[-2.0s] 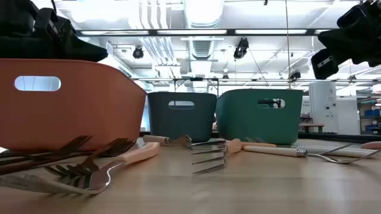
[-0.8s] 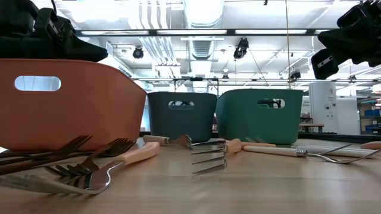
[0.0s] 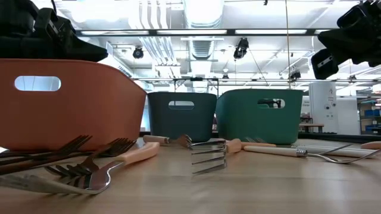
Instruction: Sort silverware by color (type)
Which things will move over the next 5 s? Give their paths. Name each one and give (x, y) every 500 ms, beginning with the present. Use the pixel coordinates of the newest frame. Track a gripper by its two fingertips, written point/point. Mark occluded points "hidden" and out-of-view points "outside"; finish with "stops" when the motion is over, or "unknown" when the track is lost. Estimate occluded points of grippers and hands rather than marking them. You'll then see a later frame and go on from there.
robot's left gripper: (107, 56)/(106, 54) (107, 56)/(106, 54) (107, 56)/(106, 54) (107, 44)/(106, 42) outside outside outside outside outside outside outside
robot's right gripper: (316, 48)/(316, 48) (316, 48)/(316, 48) (304, 20)/(304, 20) (283, 18)/(283, 18) (243, 39)/(243, 39) (231, 37)/(231, 37) (258, 46)/(258, 46) (286, 39)/(286, 39) (360, 81)/(360, 81) (334, 84)/(334, 84) (295, 83)/(295, 83)

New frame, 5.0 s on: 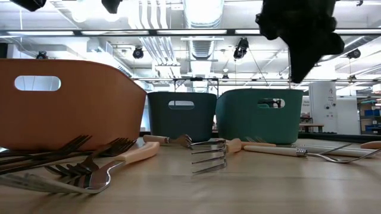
white-handled fork: (301, 146) (301, 146) (301, 146) (301, 146) (301, 146) (301, 146) (301, 146) (301, 146) (297, 134) (287, 105) (270, 80)
robot's right gripper: (295, 83)/(295, 83) (274, 80)/(275, 80) (279, 95)/(286, 98) (298, 112)/(305, 112) (309, 122)/(315, 120) (300, 121)/(305, 120) (306, 133)/(312, 132) (302, 144)/(308, 142) (309, 160)/(312, 158) (305, 135)/(305, 135) (237, 65)/(238, 66)

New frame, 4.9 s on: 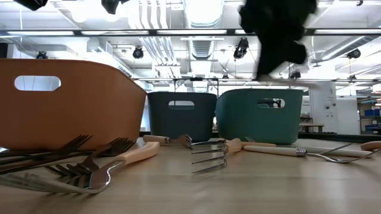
white-handled fork: (280, 81) (232, 78) (183, 75) (177, 87) (179, 94) hidden hidden hidden (180, 105) hidden hidden
robot's left gripper: outside outside outside (122, 9)/(123, 7) (122, 14)/(123, 13) (122, 15)/(123, 14) stops
robot's right gripper: (255, 77)/(256, 78) (191, 53)/(192, 54) (167, 65)/(168, 65) (182, 91)/(183, 91) (178, 95)/(179, 96) (176, 110)/(177, 110) (182, 113)/(183, 113) (184, 117)/(185, 117) (178, 104)/(179, 104) (175, 103)/(177, 103) (173, 108)/(174, 108)

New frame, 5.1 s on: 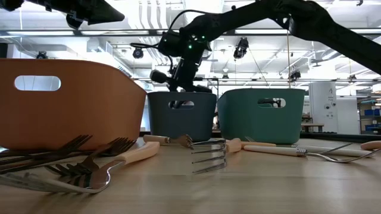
robot's left gripper: (122, 18)/(123, 17) (122, 17)/(123, 17) (122, 17)/(123, 17) (122, 16)/(123, 15) (121, 15)/(122, 14) (122, 15)/(122, 14) (122, 15)/(122, 14) (122, 15)/(122, 14) outside outside outside
robot's right gripper: (174, 109)/(175, 109) (180, 112)/(181, 112) (174, 109)/(175, 109) (180, 116)/(181, 116) (182, 118)/(183, 118) (182, 118)/(183, 118) (180, 118)/(184, 118) (174, 100)/(180, 101) (184, 31)/(187, 32) (218, 3)/(219, 5) (230, 8)/(230, 9)

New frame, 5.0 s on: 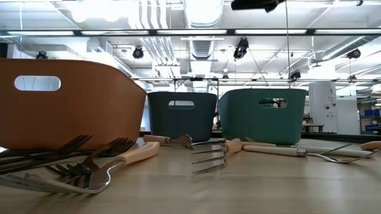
robot's right gripper: (230, 8)/(230, 9) outside outside (226, 1)/(226, 2) (225, 0)/(225, 1) outside outside outside outside outside outside

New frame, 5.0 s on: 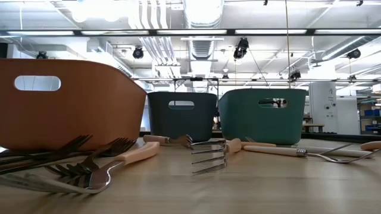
robot's left gripper: outside (116, 36)/(116, 36) (98, 86)/(98, 86) (86, 109)/(86, 109) (79, 116)/(79, 116) (75, 121)/(75, 121) (73, 127)/(73, 127) (73, 127)/(74, 127) (96, 102)/(99, 103) (119, 58)/(119, 57) outside
robot's right gripper: outside outside outside outside outside outside outside outside outside (239, 23)/(240, 24) (244, 7)/(244, 9)

